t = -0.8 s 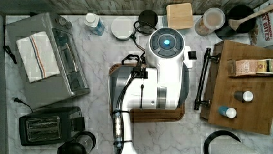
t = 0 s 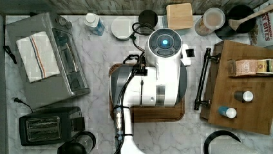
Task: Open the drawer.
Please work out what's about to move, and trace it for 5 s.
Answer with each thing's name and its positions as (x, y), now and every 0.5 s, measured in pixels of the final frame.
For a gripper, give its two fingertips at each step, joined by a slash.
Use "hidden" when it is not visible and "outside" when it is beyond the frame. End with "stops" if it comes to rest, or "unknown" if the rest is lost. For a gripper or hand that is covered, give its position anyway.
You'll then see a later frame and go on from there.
gripper: (166, 77)/(149, 64) (178, 71)/(158, 62) (195, 71)/(177, 63) (208, 72)/(190, 64) (211, 72)/(192, 67) (216, 70)/(197, 65) (216, 69)/(197, 63) (209, 76)/(192, 69) (205, 82)/(189, 76) (205, 80)/(189, 74) (204, 80)/(187, 74)

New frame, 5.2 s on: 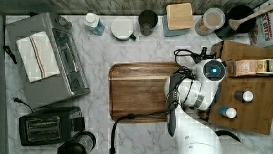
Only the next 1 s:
wooden drawer with black handle: (229, 85) (220, 83) (214, 81)
gripper: (201, 79)/(185, 72) (192, 76)/(177, 69) (183, 73)/(168, 64)

